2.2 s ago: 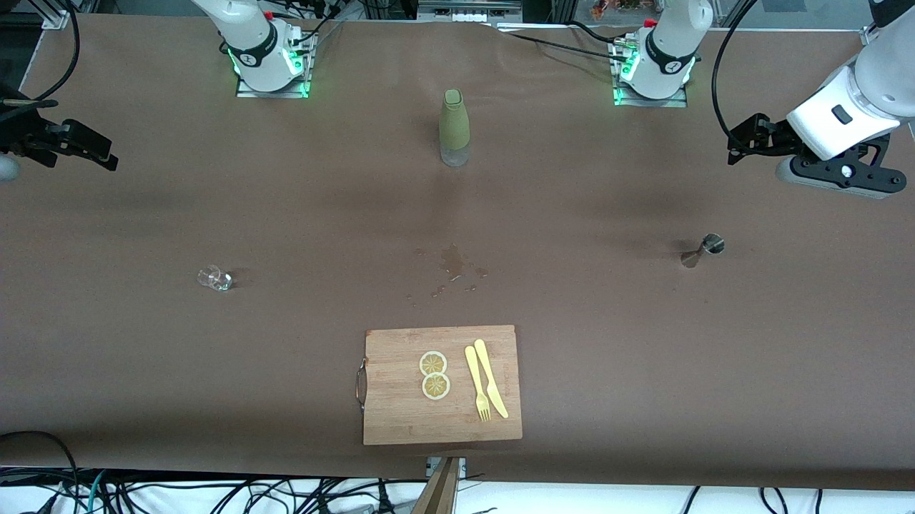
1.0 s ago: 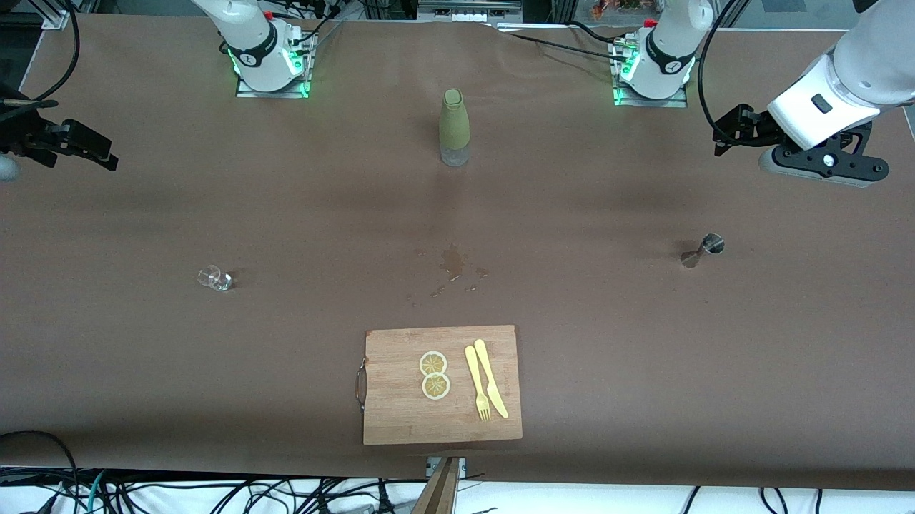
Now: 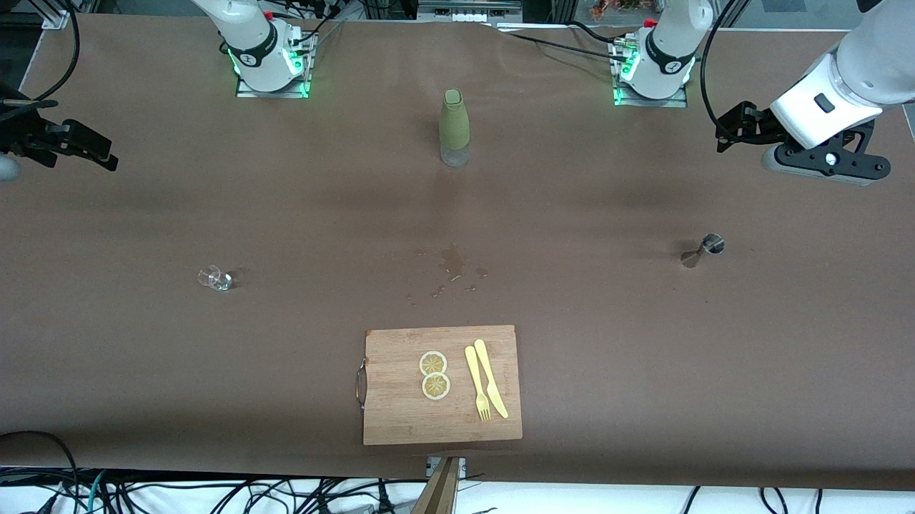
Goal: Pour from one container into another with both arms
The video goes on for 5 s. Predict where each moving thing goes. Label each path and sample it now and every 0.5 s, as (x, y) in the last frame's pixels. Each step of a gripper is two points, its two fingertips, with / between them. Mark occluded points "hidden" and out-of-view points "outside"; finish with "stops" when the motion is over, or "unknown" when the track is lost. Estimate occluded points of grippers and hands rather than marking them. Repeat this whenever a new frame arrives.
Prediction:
robot's left gripper: (721, 147)/(779, 156) (722, 147)/(780, 156) (727, 142)/(785, 157) (758, 139)/(807, 164) (789, 138)/(828, 174) (819, 144)/(849, 186) (847, 157)/(869, 198) (830, 189)/(846, 231) (822, 205)/(831, 248) (797, 219)/(802, 260) (774, 227)/(778, 267)
robot's right gripper: (56, 163)/(113, 166) (56, 163)/(113, 166) (56, 163)/(113, 166) (56, 163)/(113, 166) (70, 169)/(125, 172) (89, 201)/(137, 181) (117, 237)/(141, 202) (151, 267)/(160, 228) (178, 287)/(186, 249) (192, 295)/(200, 258) (205, 300)/(212, 263)

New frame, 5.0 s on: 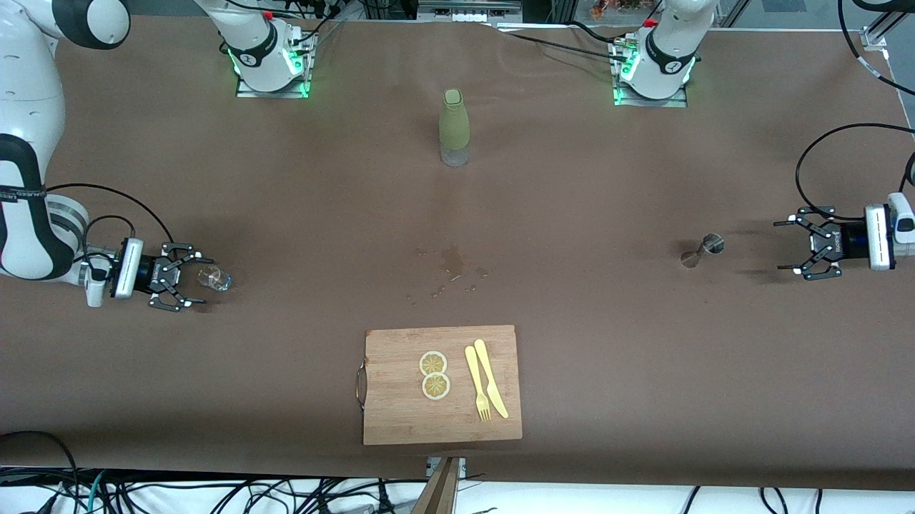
small clear glass cup: (216, 278) (216, 282) (218, 287) (222, 290) (238, 289) (266, 281) (308, 272) (349, 263) (373, 254) stops
metal jigger: (702, 251) (702, 251) (702, 251) (702, 251) (702, 251) (702, 251) (702, 251) (702, 251) (703, 253) (688, 262) (654, 270)
robot's left gripper: (774, 227)/(778, 267) (757, 233)/(762, 271) (741, 237)/(746, 275) (727, 239)/(731, 277) (712, 237)/(716, 273) (695, 239)/(700, 276) (687, 242)/(690, 272) (684, 256)/(685, 260) (685, 257)/(686, 261) (675, 264)/(676, 267) (634, 271)/(635, 274)
robot's right gripper: (205, 300)/(212, 263) (211, 300)/(217, 267) (217, 297)/(220, 277) (223, 298)/(226, 279) (238, 302)/(239, 282) (271, 292)/(271, 269) (323, 280)/(325, 258) (353, 270)/(357, 248) (367, 263)/(373, 240) stops

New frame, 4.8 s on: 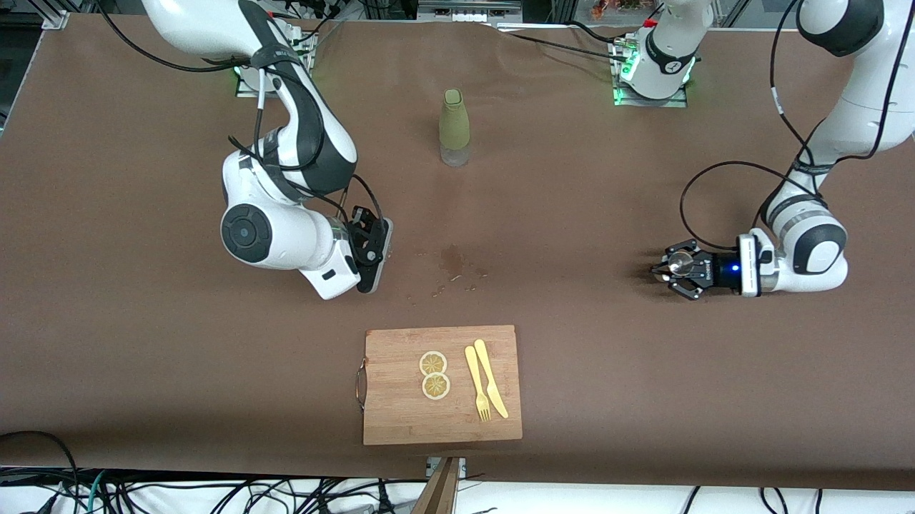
metal jigger: (671, 268) (619, 272) (567, 272) (515, 263) (490, 259) (472, 254) (466, 250) (462, 247) stops
robot's left gripper: (649, 269)/(650, 273) (601, 273)/(600, 277) (541, 271)/(541, 275) (489, 261)/(490, 265) (468, 259)/(468, 262) (452, 257)/(452, 260) (450, 253)/(451, 257) (442, 248)/(443, 251) stops
robot's right gripper: (371, 260)/(378, 238) (382, 257)/(389, 235) (399, 248)/(407, 227) (416, 237)/(424, 217) (425, 228)/(434, 208) (434, 218)/(442, 200) (424, 227)/(433, 209) (423, 235)/(433, 217) (428, 232)/(437, 215) stops

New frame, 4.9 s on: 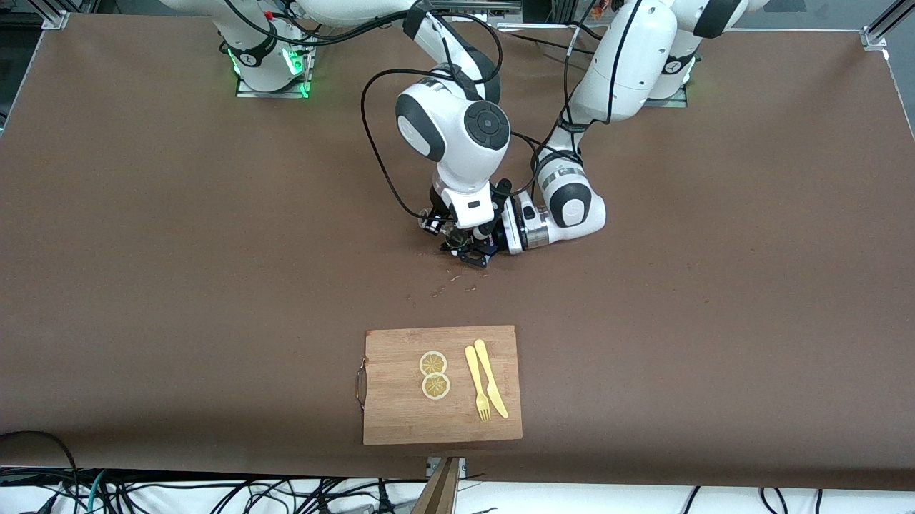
small clear glass cup: hidden hidden hidden (395, 252) (308, 268) (243, 261) (226, 256) stops
metal jigger: (459, 246) (459, 246) (460, 247) (467, 251) (500, 267) (542, 266) (594, 258) (647, 249) (682, 244) (696, 246) (701, 244)
robot's left gripper: (439, 249)/(440, 252) (439, 249)/(440, 252) (441, 250)/(441, 253) (448, 258)/(449, 261) (482, 276)/(483, 280) (521, 273)/(521, 277) (568, 262)/(568, 265) (626, 246)/(626, 249) (660, 243)/(660, 246) (677, 247)/(677, 250) (678, 245)/(678, 249)
robot's right gripper: (430, 232)/(439, 214) (427, 236)/(436, 219) (429, 243)/(440, 224) (384, 269)/(395, 247) (309, 279)/(317, 256) (244, 273)/(247, 250) (213, 260)/(214, 239) (222, 265)/(222, 246) (226, 270)/(227, 251) (211, 281)/(213, 244) (146, 269)/(154, 229)

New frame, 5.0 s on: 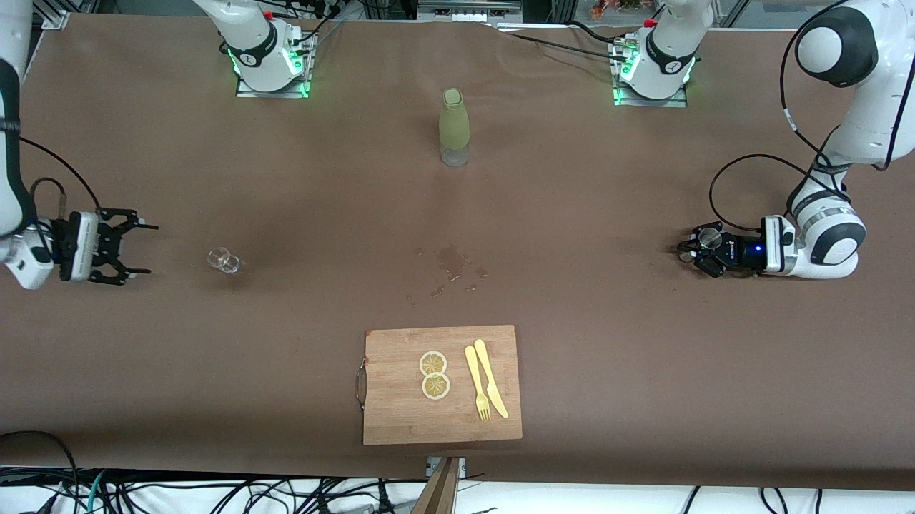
robot's left gripper: (678, 245)/(678, 249) (679, 246)/(679, 249) (678, 245)/(678, 248) (681, 239)/(681, 255) (690, 231)/(693, 266) (718, 236)/(719, 270) (764, 225)/(760, 263) (790, 208)/(784, 251) (787, 185)/(783, 231) (789, 159)/(794, 209) (778, 141)/(798, 186)
robot's right gripper: (147, 269)/(154, 229) (119, 241)/(152, 206) (136, 205)/(185, 186) (110, 159)/(164, 161) (88, 148)/(144, 157) (91, 146)/(144, 159) (88, 151)/(141, 164) (74, 154)/(128, 164) (69, 159)/(125, 167) stops

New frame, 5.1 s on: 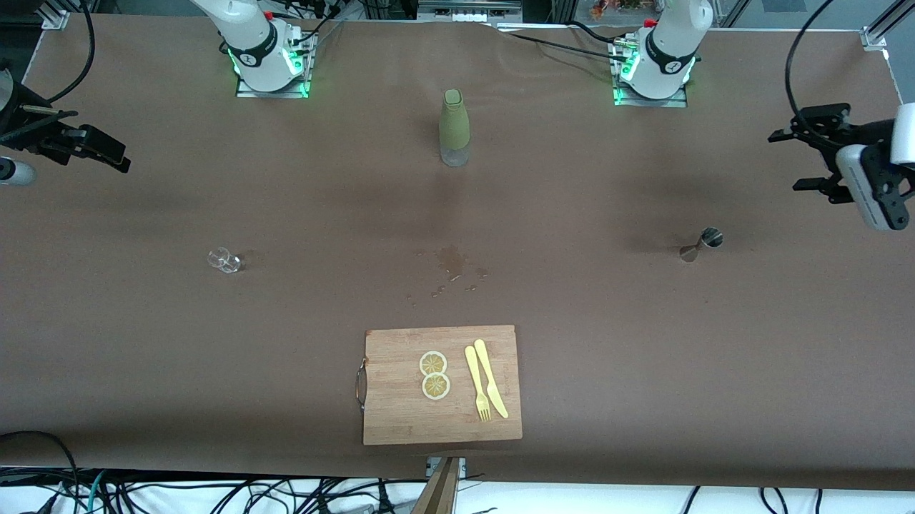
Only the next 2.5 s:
robot's left gripper: (772, 139)/(795, 183) (741, 131)/(780, 164) (734, 128)/(786, 146) (727, 142)/(780, 156) (734, 155)/(787, 165) (746, 166)/(802, 169)

